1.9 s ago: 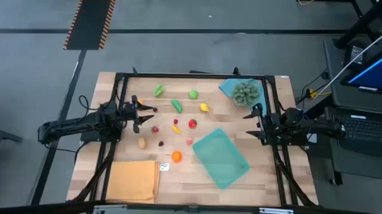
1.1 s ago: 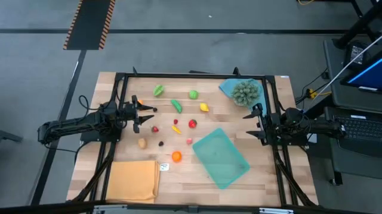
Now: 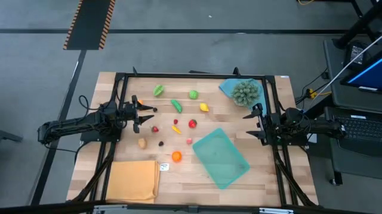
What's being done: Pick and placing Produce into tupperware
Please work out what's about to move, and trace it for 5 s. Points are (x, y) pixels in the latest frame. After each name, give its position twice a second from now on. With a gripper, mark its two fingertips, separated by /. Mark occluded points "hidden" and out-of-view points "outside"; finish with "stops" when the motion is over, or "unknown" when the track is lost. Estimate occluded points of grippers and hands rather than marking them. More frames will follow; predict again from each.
robot's left gripper: (154, 109)/(154, 116) (154, 109)/(154, 116) (154, 109)/(154, 116) (154, 109)/(154, 116) (154, 109)/(154, 116) (154, 115)/(153, 122) (155, 114)/(155, 121) (160, 111)/(160, 118) (162, 101)/(163, 108) (158, 99)/(159, 106) (158, 99)/(159, 106)
robot's right gripper: (246, 132)/(243, 118) (246, 132)/(243, 118) (246, 132)/(243, 118) (246, 132)/(243, 118) (246, 132)/(243, 118) (239, 132)/(237, 120) (235, 129)/(234, 117) (230, 121)/(232, 109) (224, 113)/(226, 102) (218, 108)/(221, 96) (216, 106)/(219, 95)

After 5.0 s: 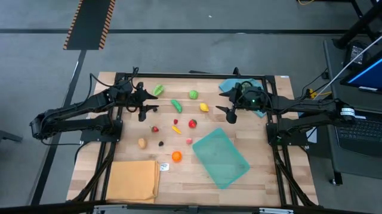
robot's right gripper: (216, 106)/(219, 95) (217, 105)/(221, 95) (216, 105)/(220, 95) (209, 100)/(213, 91) (204, 99)/(209, 90) (203, 103)/(208, 95) (204, 108)/(208, 100) (201, 109)/(206, 101) stops

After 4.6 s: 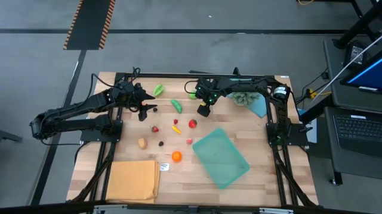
yellow lemon: hidden hidden hidden (204, 106) (205, 102) (206, 97) (210, 95) (216, 102) (223, 112) (224, 118) (220, 129)
robot's left gripper: (155, 99)/(157, 106) (155, 99)/(157, 106) (155, 99)/(157, 106) (155, 99)/(157, 106) (155, 99)/(157, 106) (155, 99)/(157, 106) (156, 98)/(157, 105) (161, 104)/(160, 111) (162, 105)/(161, 113) stops
robot's right gripper: (201, 111)/(206, 103) (201, 111)/(205, 103) (202, 112)/(206, 105) (202, 111)/(205, 105) (203, 111)/(206, 106) (204, 107)/(207, 101) (205, 102)/(208, 95) (212, 107)/(213, 99) (220, 120)/(219, 111) (221, 123)/(219, 114) (218, 136)/(216, 127)

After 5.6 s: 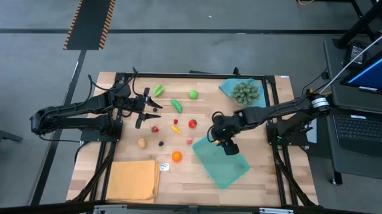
yellow lemon: (218, 140) hidden hidden hidden hidden hidden hidden (215, 147) stops
robot's right gripper: (218, 146)/(215, 138) (219, 149)/(216, 141) (217, 149)/(214, 141) (215, 150)/(211, 142) (215, 150)/(212, 143) (215, 150)/(212, 142) (215, 151)/(212, 141) (212, 148)/(209, 138) (212, 146)/(209, 135) (208, 139)/(206, 128) (207, 131)/(207, 120)

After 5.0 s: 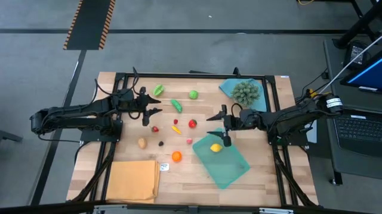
robot's left gripper: (161, 102)/(162, 109) (159, 98)/(161, 104) (158, 87)/(162, 93) (158, 84)/(162, 89) (158, 85)/(162, 90) (157, 84)/(163, 92) (157, 84)/(163, 92) (153, 81)/(160, 88) (156, 80)/(162, 87) (154, 86)/(160, 93) (157, 88)/(163, 94)
robot's right gripper: (207, 131)/(207, 120) (206, 123)/(207, 112) (206, 116)/(208, 106) stops

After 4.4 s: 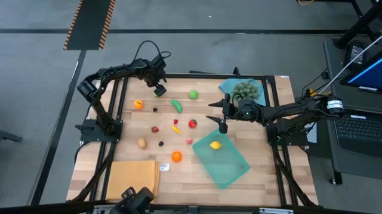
green starfruit: (158, 90) (158, 91) (159, 92) (159, 92) (160, 89) (163, 84) (163, 86) (159, 101) (161, 114) (172, 122) (193, 134)
robot's left gripper: (154, 85)/(160, 92) (156, 88)/(162, 95) (158, 91)/(164, 98) (158, 92)/(163, 99) (159, 93)/(162, 98) (160, 83)/(163, 89) (164, 84)/(167, 90) (164, 99)/(163, 108) (165, 113)/(163, 121) (180, 117)/(178, 126) (202, 132)/(199, 141)
robot's right gripper: (207, 116)/(208, 105) (207, 116)/(208, 105) (207, 116)/(209, 106) (207, 116)/(209, 106) (207, 116)/(209, 106) (207, 116)/(209, 106) (215, 108)/(218, 97) (225, 120)/(224, 108) (228, 127)/(226, 116) stops

